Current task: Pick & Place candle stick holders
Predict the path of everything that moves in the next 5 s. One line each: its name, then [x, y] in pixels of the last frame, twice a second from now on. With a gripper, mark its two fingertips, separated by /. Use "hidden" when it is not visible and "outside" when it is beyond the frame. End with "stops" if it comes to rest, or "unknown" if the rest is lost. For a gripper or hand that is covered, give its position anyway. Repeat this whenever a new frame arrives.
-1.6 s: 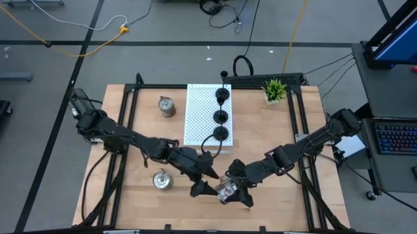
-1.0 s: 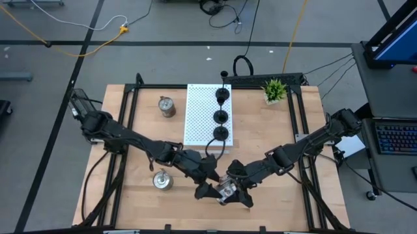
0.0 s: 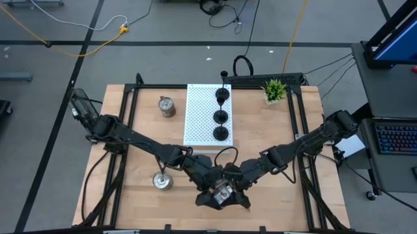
large glass candle holder with metal lid: [223, 194] [223, 194] [223, 194] [223, 194] [222, 194] [222, 195] [220, 196] [221, 197] [223, 198] [222, 192] [216, 165]
robot's left gripper: [223, 197]/[220, 211] [224, 198]/[221, 212] [227, 195]/[224, 210] [227, 195]/[225, 210] [227, 194]/[225, 208] [227, 194]/[224, 209] [225, 197]/[222, 212] [223, 200]/[220, 216] [226, 200]/[222, 216] [230, 195]/[225, 213] [219, 163]/[218, 183]
robot's right gripper: [219, 202]/[217, 187] [220, 204]/[216, 189] [220, 203]/[216, 188] [219, 202]/[215, 187] [219, 201]/[215, 187] [219, 202]/[215, 186] [217, 200]/[213, 184] [216, 197]/[212, 181] [220, 193]/[215, 178] [232, 186]/[224, 170] [244, 185]/[233, 167]

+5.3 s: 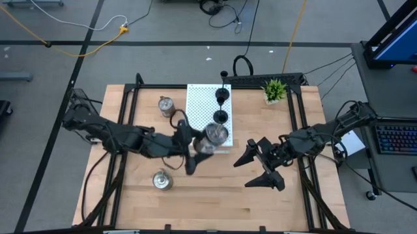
large glass candle holder with metal lid: [211, 138] [195, 116] [183, 107] [186, 98] [191, 93] [194, 89] [196, 86] [198, 85] [200, 84] [198, 87] [197, 90]
robot's left gripper: [209, 134]/[214, 153] [193, 111]/[203, 129] [175, 101]/[190, 114] [181, 95]/[194, 105] [190, 93]/[199, 103] [195, 87]/[203, 98] [197, 82]/[204, 92] [199, 81]/[207, 91] [199, 83]/[206, 93] [198, 85]/[206, 95] [201, 87]/[208, 98]
robot's right gripper: [245, 185]/[234, 167] [244, 185]/[234, 167] [243, 184]/[234, 165] [237, 174]/[231, 156] [231, 163]/[230, 146] [231, 161]/[234, 147] [235, 160]/[242, 150] stops

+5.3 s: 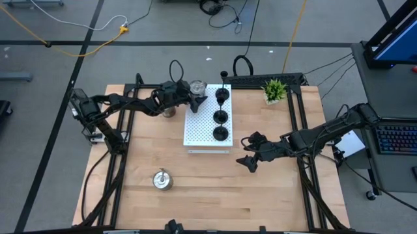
robot's left gripper: [200, 85]/[208, 96] [201, 84]/[208, 96] [198, 77]/[205, 91] [191, 70]/[199, 84] [172, 73]/[182, 87] [163, 84]/[173, 96] [160, 94]/[170, 103] [162, 99]/[172, 108] [157, 93]/[169, 101] [157, 88]/[170, 95] [154, 92]/[167, 99]
robot's right gripper: [236, 160]/[243, 150] [235, 160]/[243, 150] [235, 160]/[243, 150] [235, 160]/[243, 150] [238, 163]/[245, 154] [247, 163]/[256, 154] [256, 156]/[257, 153] [256, 147]/[256, 147] [258, 143]/[258, 143] stops

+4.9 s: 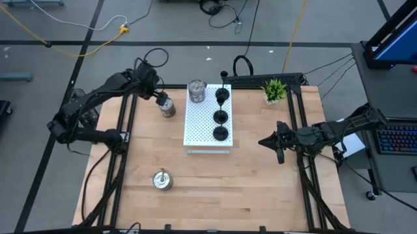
robot's left gripper: [153, 91]/[166, 98] [159, 97]/[171, 104] [159, 99]/[170, 106] [157, 97]/[167, 106] [161, 97]/[170, 106] [160, 95]/[170, 105] [162, 97]/[172, 106] [162, 95]/[172, 104] [165, 97]/[174, 106] [166, 98]/[174, 107] [168, 100]/[176, 109]

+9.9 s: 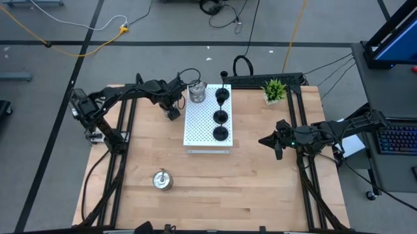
small glass candle holder with metal lid: [171, 110] [171, 110] [171, 110] [171, 109] [167, 107] [165, 106] [159, 108] [165, 111] [174, 113] [183, 115] [192, 117]
robot's left gripper: [166, 101]/[173, 113] [168, 101]/[176, 113] [168, 101]/[175, 112] [167, 101]/[174, 112] [163, 100]/[171, 110] [163, 100]/[171, 109] [154, 101]/[164, 110] [159, 102]/[168, 112] [180, 106]/[190, 118] [189, 108]/[198, 120] [190, 105]/[199, 117]

